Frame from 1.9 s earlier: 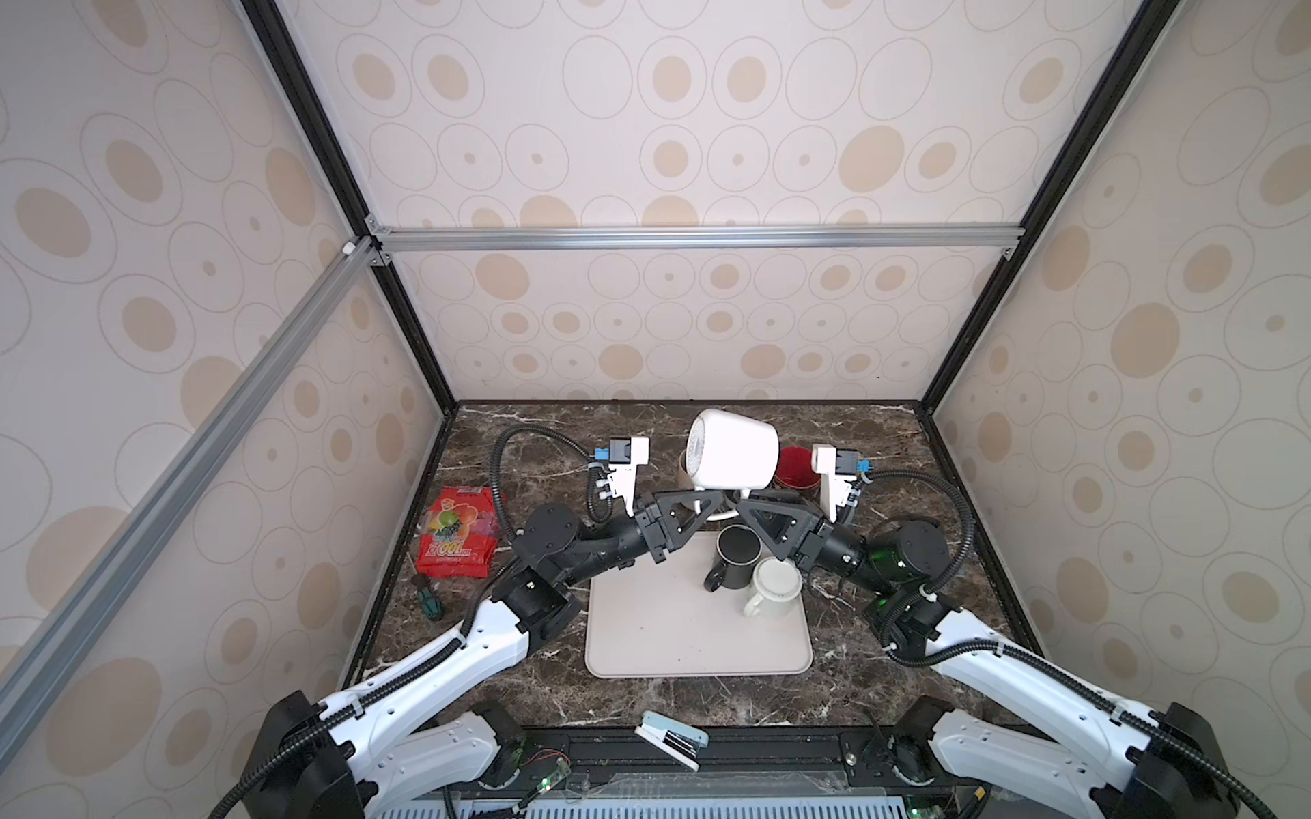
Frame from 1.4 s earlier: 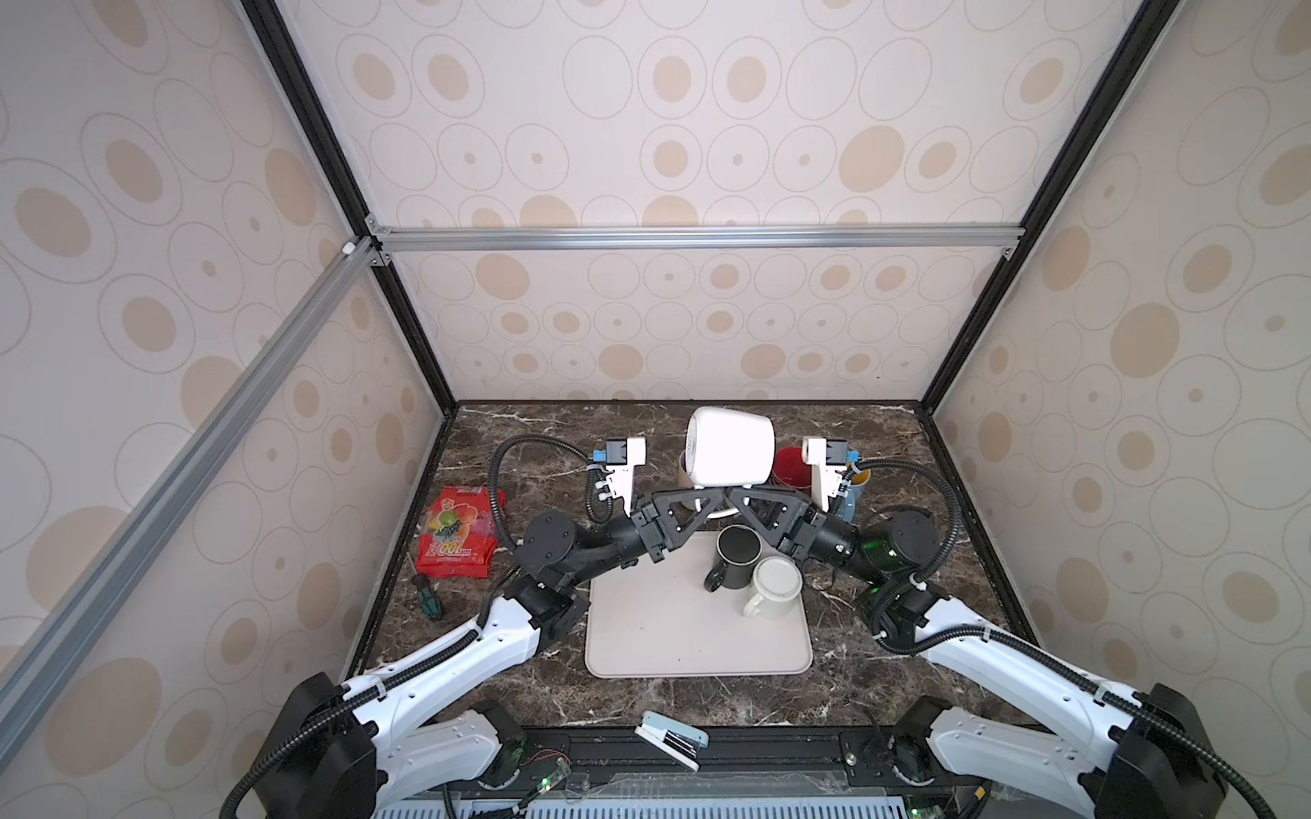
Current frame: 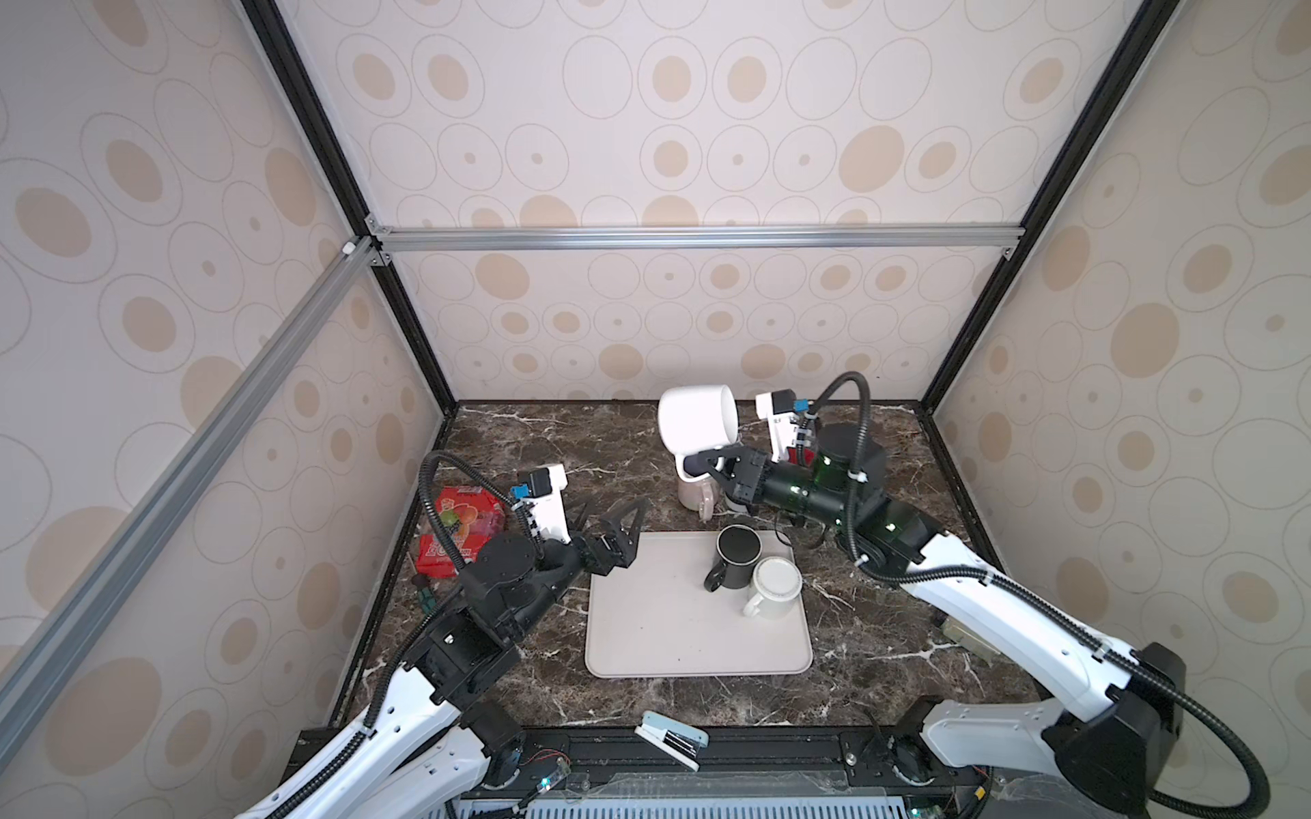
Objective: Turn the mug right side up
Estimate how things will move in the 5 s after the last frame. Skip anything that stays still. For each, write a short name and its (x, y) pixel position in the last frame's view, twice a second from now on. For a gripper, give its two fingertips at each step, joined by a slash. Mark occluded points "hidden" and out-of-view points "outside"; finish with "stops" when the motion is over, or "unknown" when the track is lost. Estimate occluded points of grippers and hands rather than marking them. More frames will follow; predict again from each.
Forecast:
plain white mug: (696, 424) (658, 432) (652, 463) (653, 479) hidden hidden hidden hidden hidden (653, 485) (653, 485)
left gripper: (621, 512)/(641, 510) (616, 534)/(640, 530) (618, 538)/(641, 534) (629, 540)/(648, 536) (629, 542)/(648, 538) (629, 546)/(647, 542) (629, 548)/(647, 544) (630, 548)/(648, 544) (637, 545)/(655, 541) (659, 548)/(672, 547) (690, 570)/(700, 575)
right gripper: (686, 467)/(688, 459) (663, 464)/(666, 457) (655, 492)/(662, 487) (655, 507)/(663, 503) (655, 513)/(664, 509) (655, 516)/(664, 511) (651, 518)/(669, 512) (646, 520)/(671, 513) (652, 528)/(680, 521) (709, 555)/(732, 543) (740, 564)/(761, 549)

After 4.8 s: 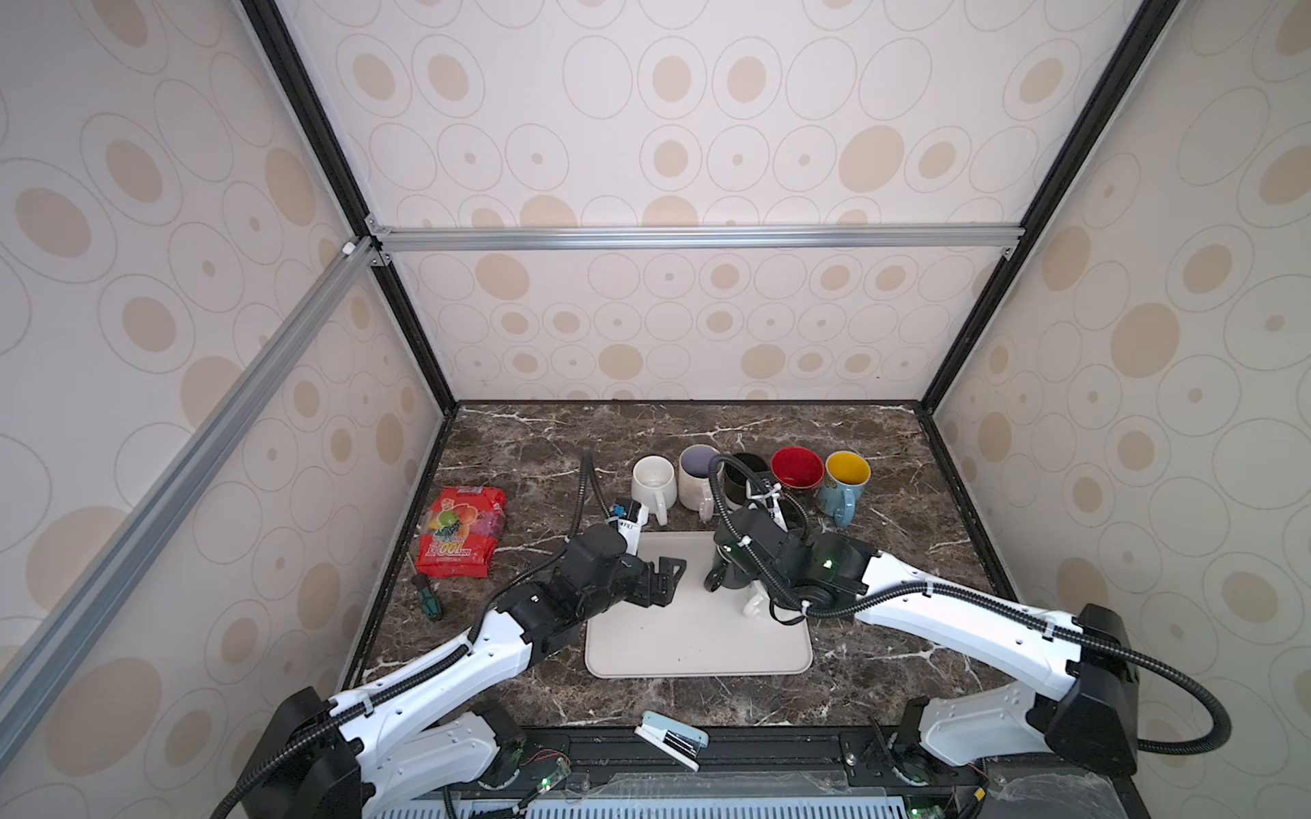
white mug with red interior: (774, 586) (774, 586) (774, 586) (774, 586) (774, 586) (774, 586) (774, 586) (776, 584) (779, 581) (773, 557) (738, 492)
left gripper: (676, 559)/(686, 561) (712, 586)/(720, 595) (748, 604)/(754, 616) (754, 602)/(766, 616) (754, 603)/(766, 616) (754, 605)/(765, 616) (755, 606)/(763, 615) (756, 605)/(763, 613) (757, 603)/(764, 611) (751, 581)/(757, 588) (721, 523)/(727, 530)
right gripper: (723, 563)/(746, 549) (766, 566)/(785, 550) (787, 567)/(805, 551) (805, 579)/(823, 561) (809, 584)/(828, 565) (812, 586)/(830, 568) (813, 587)/(831, 569) (815, 589)/(833, 570) (818, 592)/(835, 572) (827, 598)/(838, 573) (806, 594)/(810, 569)

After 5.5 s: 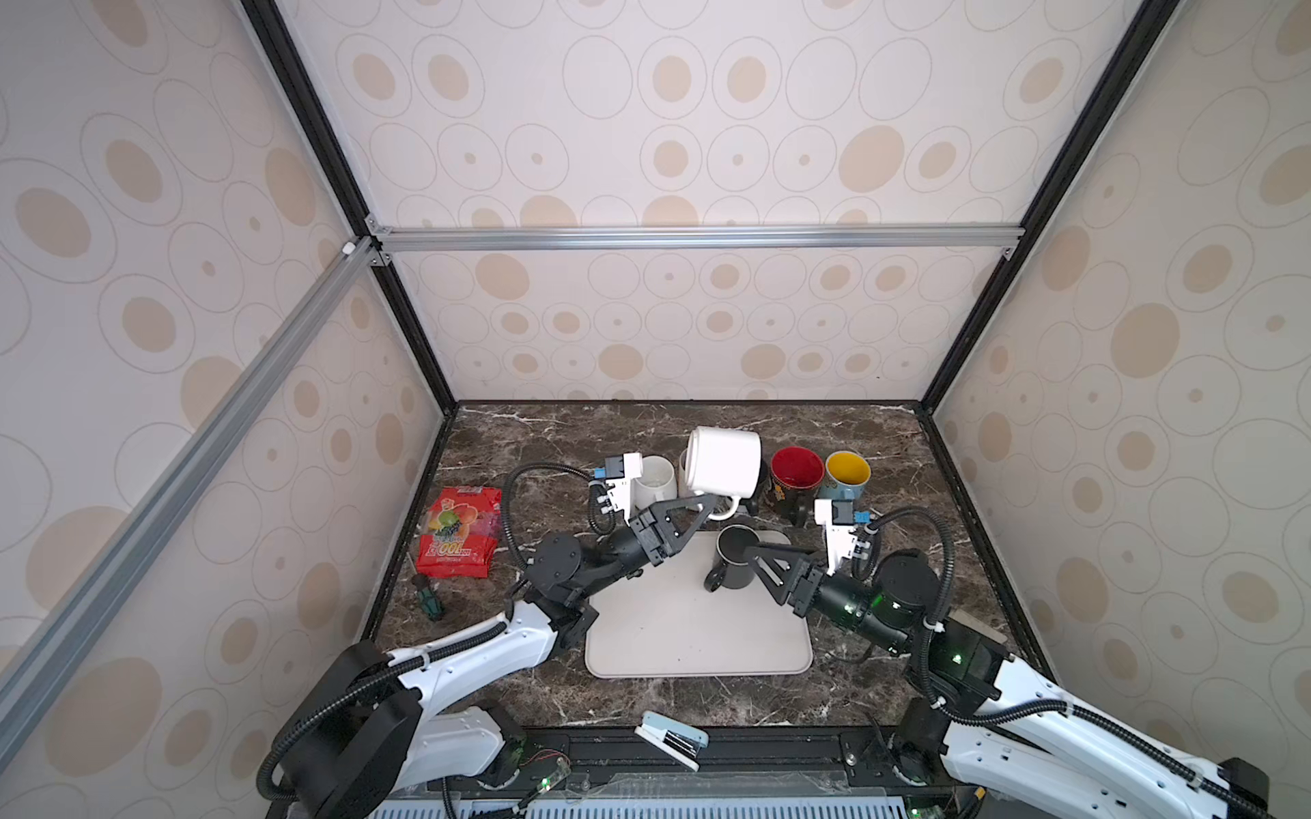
white mug with red interior: (721, 465) (719, 465) (717, 461) (711, 454) (703, 426) (675, 396) (628, 421) (608, 457) (607, 478) stops
left gripper: (711, 500)/(715, 508) (709, 500)/(713, 508) (705, 498)/(709, 506) (699, 490)/(709, 498) (678, 499)/(693, 504) (642, 535)/(661, 534) (622, 560)/(643, 558) (617, 566)/(639, 563) stops
right gripper: (752, 563)/(754, 545) (729, 526)/(737, 510) (723, 506)/(729, 495) (714, 495)/(719, 488) (701, 466)/(705, 459) (675, 434)/(678, 427) (632, 452)/(639, 447) (609, 488)/(617, 484) (608, 508)/(616, 504) stops

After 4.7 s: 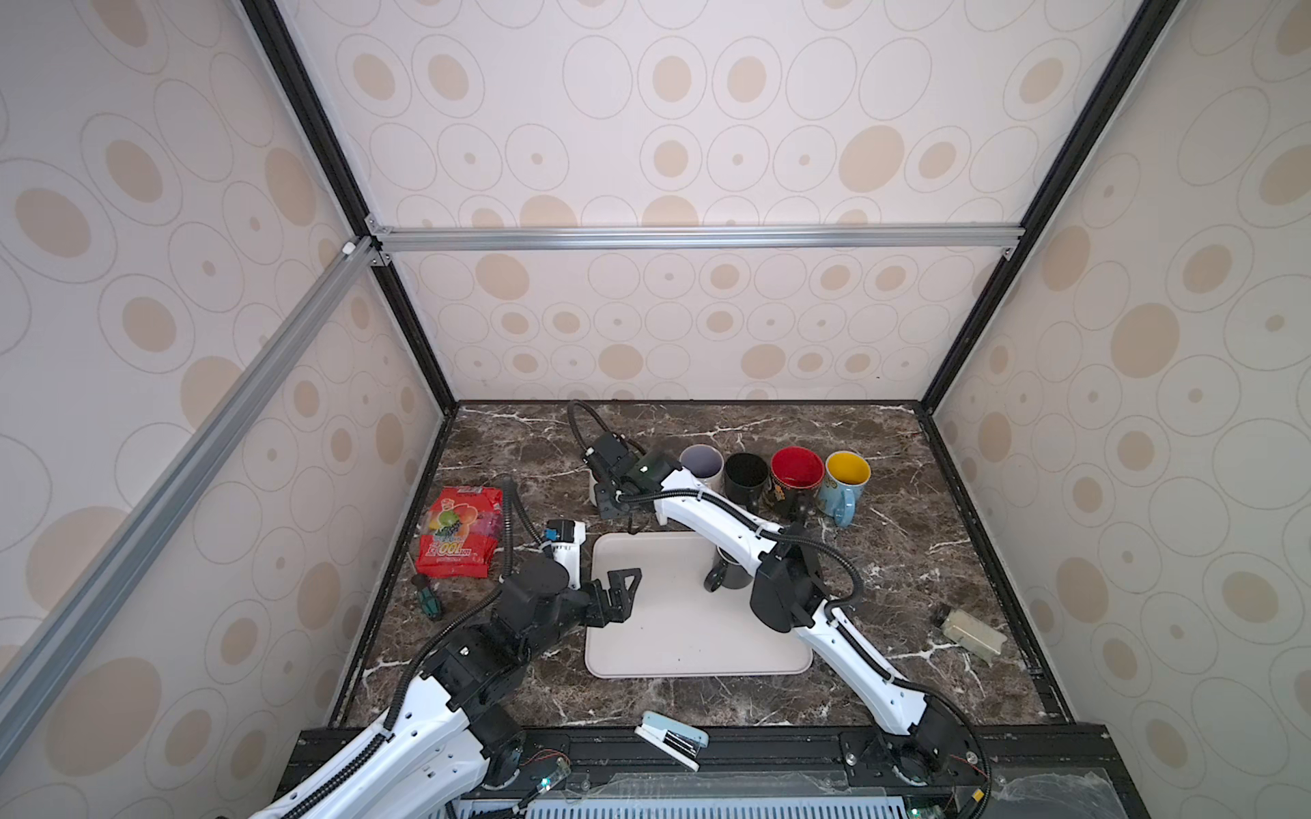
right gripper: (610, 514)/(619, 510) (606, 515)/(622, 510) (603, 514)/(626, 508) (606, 506)/(631, 500) (635, 502)/(662, 502) (684, 541)/(707, 551) (694, 571)/(717, 584) (698, 576)/(720, 588) (701, 578)/(721, 590) stops

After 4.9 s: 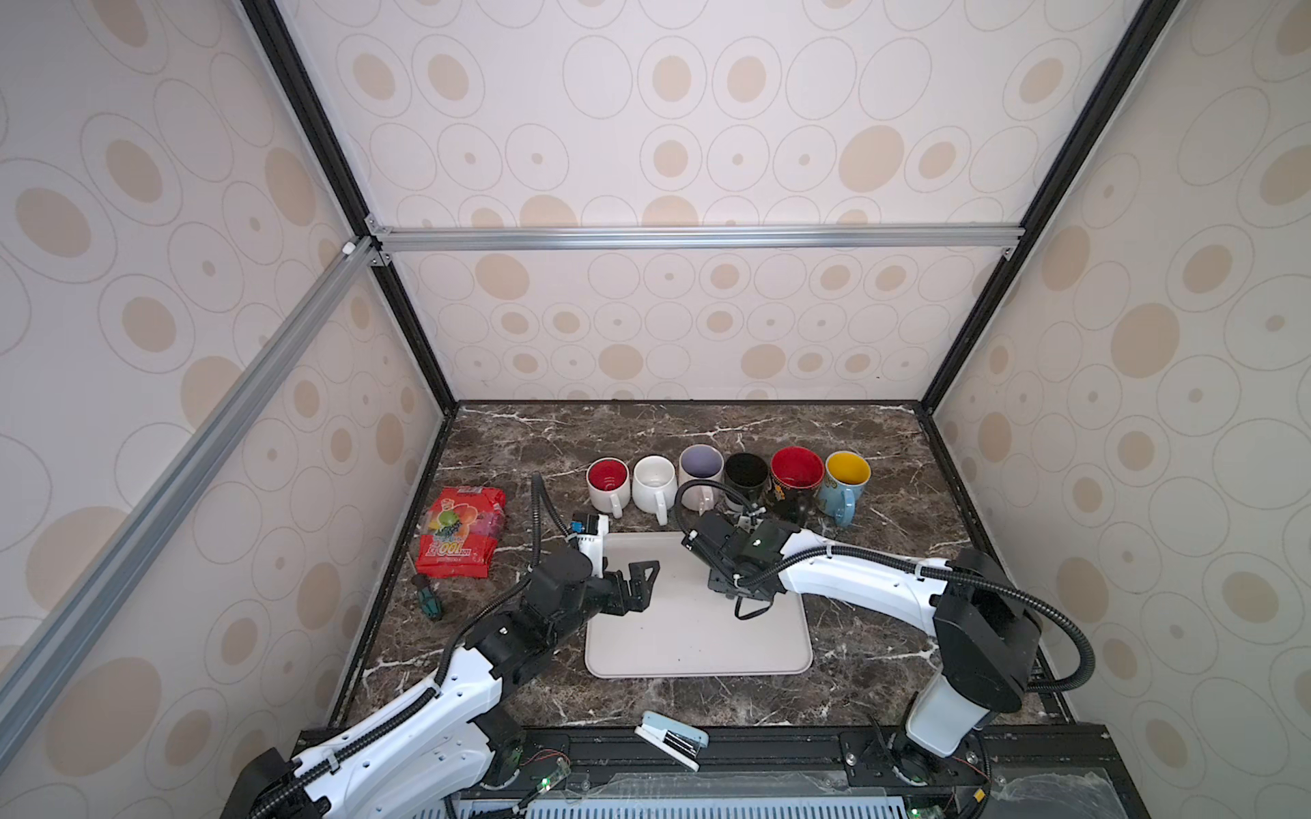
black mug with white base ring: hidden hidden hidden hidden (713, 487) (692, 481) (667, 473) (652, 474) (649, 473) (645, 470) (585, 444)
left gripper: (639, 563)/(660, 561) (639, 563)/(661, 561) (639, 563)/(660, 561) (643, 543)/(664, 541) (648, 517)/(671, 517) (645, 509)/(665, 512) (640, 506)/(657, 512) (644, 507)/(655, 515) (649, 506)/(654, 514) (645, 503)/(649, 511) (589, 478)/(596, 483)
right gripper: (709, 579)/(721, 590) (710, 581)/(719, 588) (712, 578)/(721, 584) (714, 559)/(719, 558) (715, 535)/(717, 526) (700, 521)/(701, 511) (682, 510)/(682, 500) (670, 509)/(670, 501) (666, 511)/(669, 498) (663, 527)/(670, 514) (687, 541)/(697, 529)

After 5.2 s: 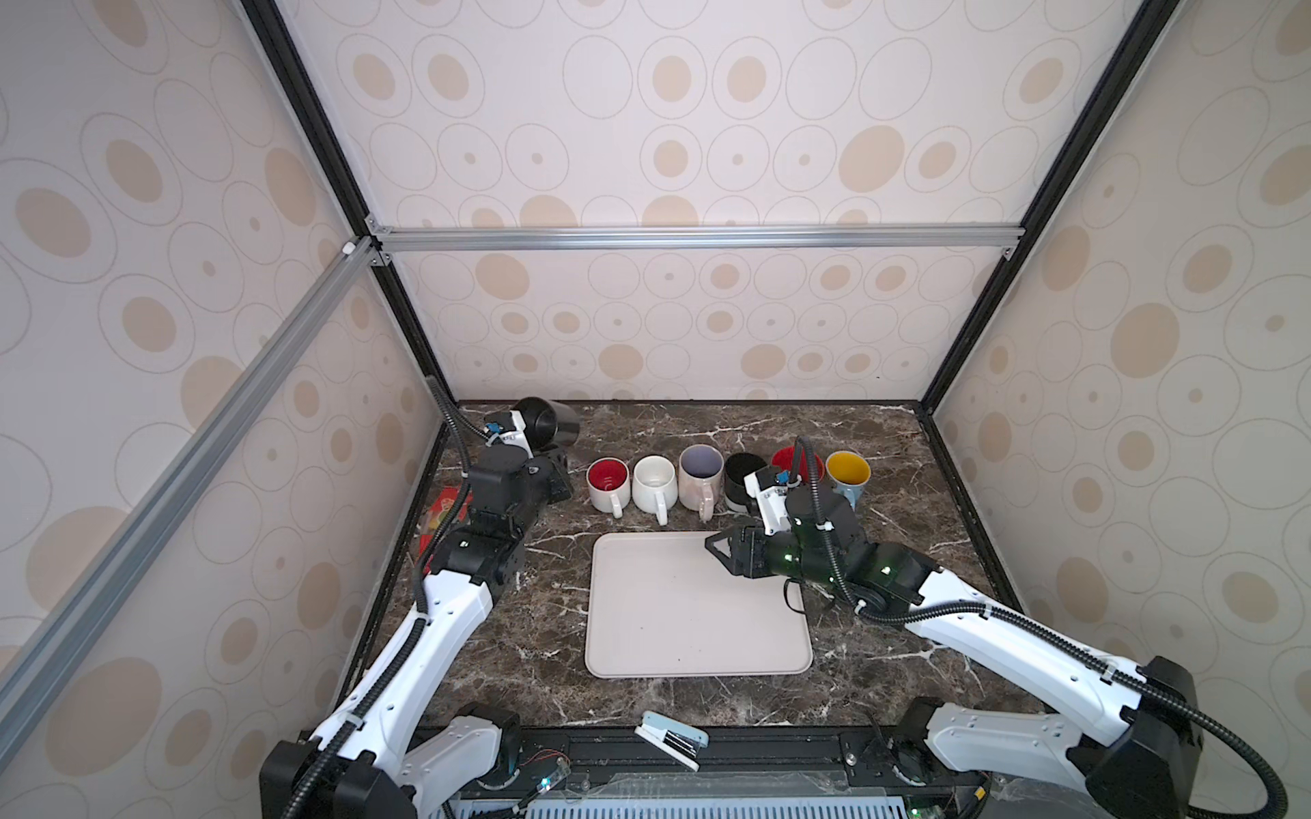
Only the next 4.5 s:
black mug with white base ring: (547, 428) (539, 442) (547, 455) (557, 477) (563, 484) stops
left gripper: (553, 463)/(561, 465) (539, 477)/(547, 477) (549, 489)/(557, 489) (561, 506)/(569, 506) (565, 511)/(573, 511) (567, 516)/(577, 516) (565, 514)/(583, 514) (558, 502)/(584, 502) (549, 489)/(574, 498) (540, 520)/(565, 528)
right gripper: (705, 545)/(715, 534) (725, 551)/(737, 538) (732, 556)/(744, 543) (735, 559)/(748, 547) (735, 560)/(748, 548) (735, 561)/(748, 549) (735, 561)/(748, 549) (737, 560)/(750, 548) (748, 549)/(763, 538) (763, 536)/(783, 529)

